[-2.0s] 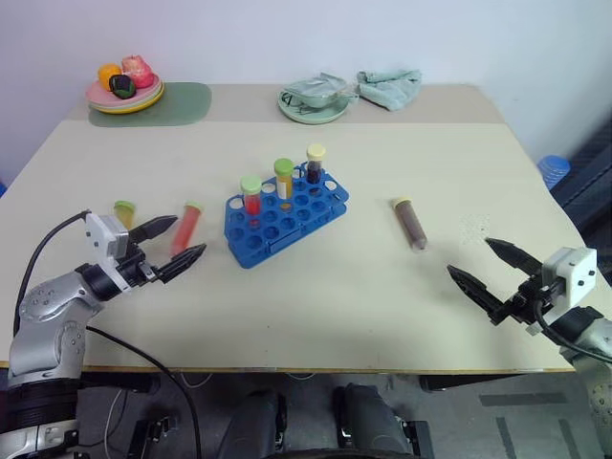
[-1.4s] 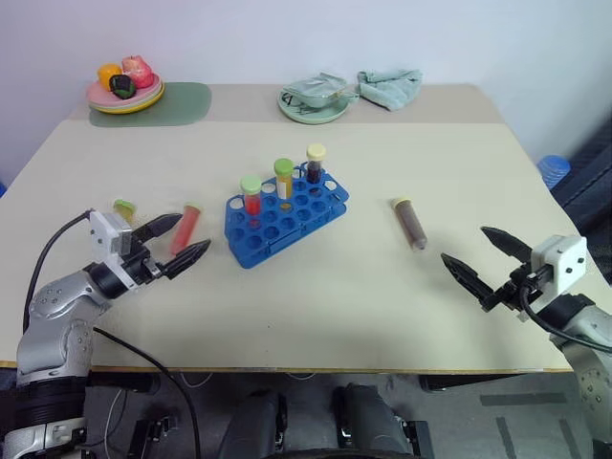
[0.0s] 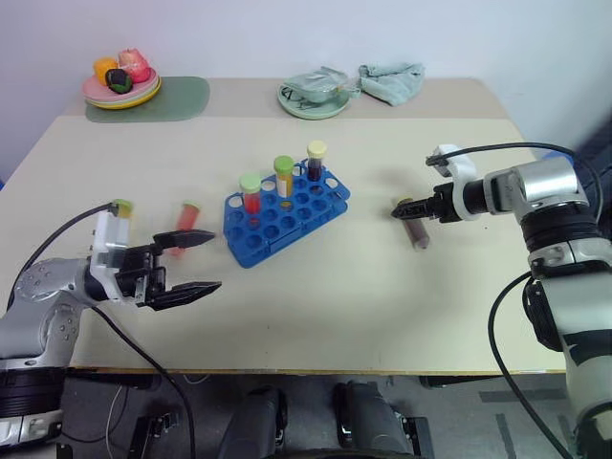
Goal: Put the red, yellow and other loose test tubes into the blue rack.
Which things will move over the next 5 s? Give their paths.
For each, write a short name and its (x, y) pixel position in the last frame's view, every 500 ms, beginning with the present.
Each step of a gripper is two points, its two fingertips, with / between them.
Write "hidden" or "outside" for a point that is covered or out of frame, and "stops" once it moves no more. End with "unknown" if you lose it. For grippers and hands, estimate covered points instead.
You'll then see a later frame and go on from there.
brown test tube with cream cap: (413, 223) (410, 221) (404, 219) (380, 192) (348, 161) (338, 164) (327, 167) (324, 171) (327, 178) (330, 183) (333, 188)
yellow test tube with green cap: (118, 226) (114, 226) (107, 232) (106, 233) (105, 233) (103, 235) (100, 237) (101, 237) (104, 236) (109, 233) (115, 229)
red test tube with light green cap: (185, 229) (183, 229) (175, 230) (174, 231) (173, 232) (171, 234) (169, 235) (170, 235) (171, 235) (176, 232) (181, 230)
blue test tube rack: (285, 213) (283, 213) (275, 213) (274, 213) (273, 213) (271, 214) (269, 215) (269, 215) (272, 214) (276, 216) (281, 217)
left gripper: (216, 234)/(222, 283) (230, 237)/(232, 289) (238, 249)/(239, 301) (214, 245)/(220, 293) (186, 236)/(197, 278) (179, 237)/(192, 279) (171, 239)/(187, 281) (166, 238)/(183, 280) (157, 235)/(176, 273) (141, 221)/(170, 241) (124, 208)/(165, 210)
right gripper: (397, 207)/(391, 214) (397, 208)/(390, 217) (398, 203)/(390, 212) (380, 177)/(366, 185) (358, 144)/(337, 149) (349, 148)/(328, 151) (340, 151)/(320, 152) (337, 158)/(317, 158) (341, 175)/(321, 178) (360, 203)/(342, 223) (380, 231)/(363, 267)

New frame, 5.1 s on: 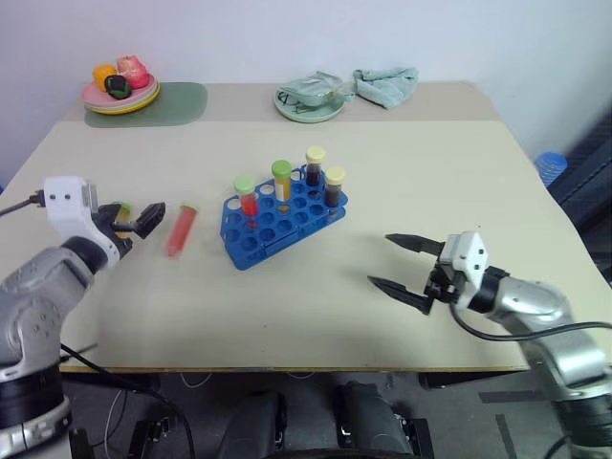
yellow test tube with green cap: (117, 229) (118, 226) (119, 224) (142, 223) (167, 223) (171, 224) (171, 224) (169, 225) (167, 226) (159, 226) (150, 227)
left gripper: (121, 206)/(164, 204) (145, 205)/(161, 210) (105, 194)/(117, 203) (111, 188)/(123, 197) (130, 184)/(142, 191) (163, 185)/(177, 194) (179, 192)/(193, 201) (172, 203)/(185, 212) (171, 203)/(185, 212) (162, 204)/(173, 213) (153, 206)/(162, 213)
right gripper: (384, 236)/(367, 276) (360, 213)/(354, 263) (351, 200)/(343, 248) (352, 201)/(343, 248) (355, 202)/(347, 249) (358, 204)/(349, 251) (357, 200)/(348, 248) (350, 195)/(340, 250) (335, 182)/(324, 236) (334, 178)/(323, 232) (334, 175)/(321, 229)

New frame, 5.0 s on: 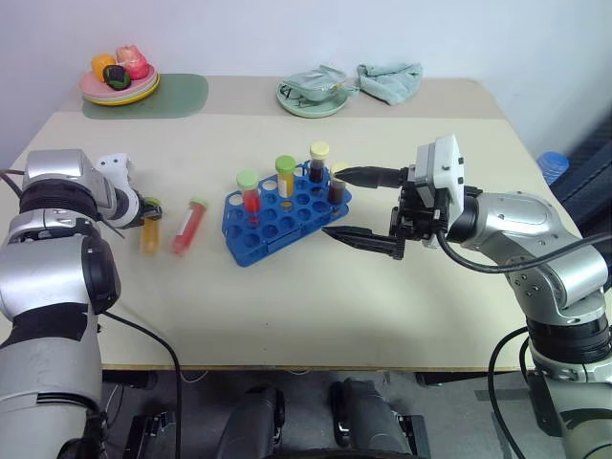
yellow test tube with green cap: (150, 227) (198, 116) (300, 136) (320, 175) (324, 201) (308, 182) (312, 198) (313, 202) stops
left gripper: (153, 206)/(162, 213) (202, 95)/(213, 100) (301, 113)/(319, 124) (324, 157)/(338, 171) (326, 185)/(342, 197) (309, 164)/(325, 175) (309, 185)/(324, 195) (275, 134)/(301, 138) (220, 54)/(261, 53) (177, 146)/(197, 148) (194, 205)/(210, 214)
right gripper: (334, 175)/(321, 229) (352, 168)/(335, 218) (381, 174)/(357, 220) (411, 183)/(378, 225) (422, 184)/(388, 226) (426, 186)/(392, 228) (431, 200)/(399, 239) (437, 213)/(405, 248) (430, 214)/(400, 249) (398, 205)/(374, 240) (385, 208)/(363, 245)

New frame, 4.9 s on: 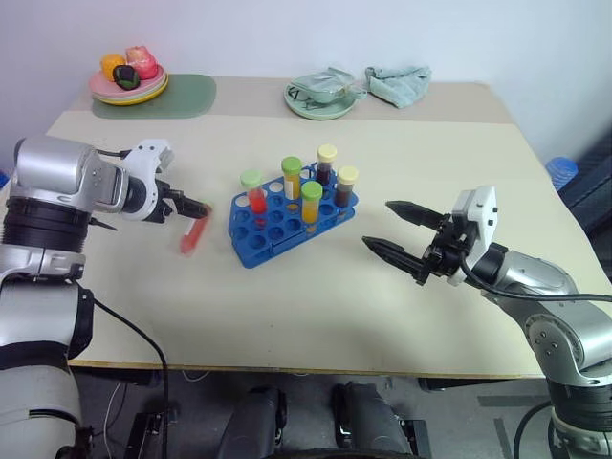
red test tube with light green cap: (196, 228) (194, 229) (196, 228) (192, 220) (240, 164) (290, 175) (304, 203) (303, 212) (302, 220) (296, 198) (283, 182)
left gripper: (194, 205)/(208, 212) (194, 207)/(216, 223) (197, 209)/(211, 222) (194, 201)/(207, 210) (242, 142)/(258, 152) (286, 154)/(307, 167) (302, 189)/(319, 203) (300, 199)/(315, 215) (298, 210)/(311, 227) (289, 184)/(310, 195) (272, 168)/(297, 173)
right gripper: (385, 203)/(361, 238) (384, 228)/(367, 271) (380, 224)/(362, 270) (381, 222)/(362, 267) (389, 217)/(370, 261) (403, 220)/(382, 263) (416, 222)/(392, 266) (424, 225)/(399, 270) (432, 228)/(406, 274) stops

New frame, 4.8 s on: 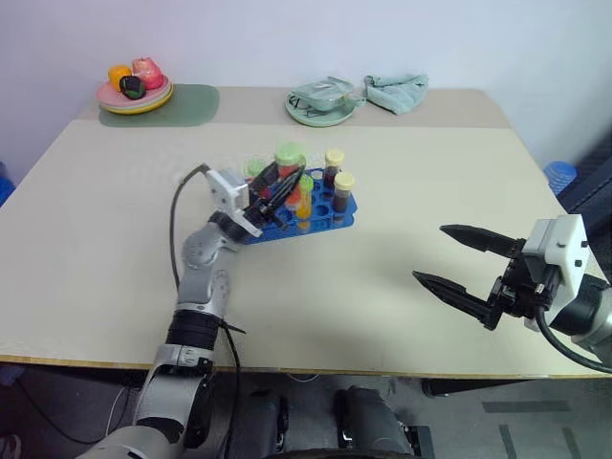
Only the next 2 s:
red test tube with light green cap: (291, 176) (273, 192) (269, 195) (268, 206) (266, 210)
left gripper: (279, 161)/(305, 166) (262, 180)/(285, 184) (257, 184)/(281, 189) (261, 185)/(292, 205) (265, 183)/(298, 207)

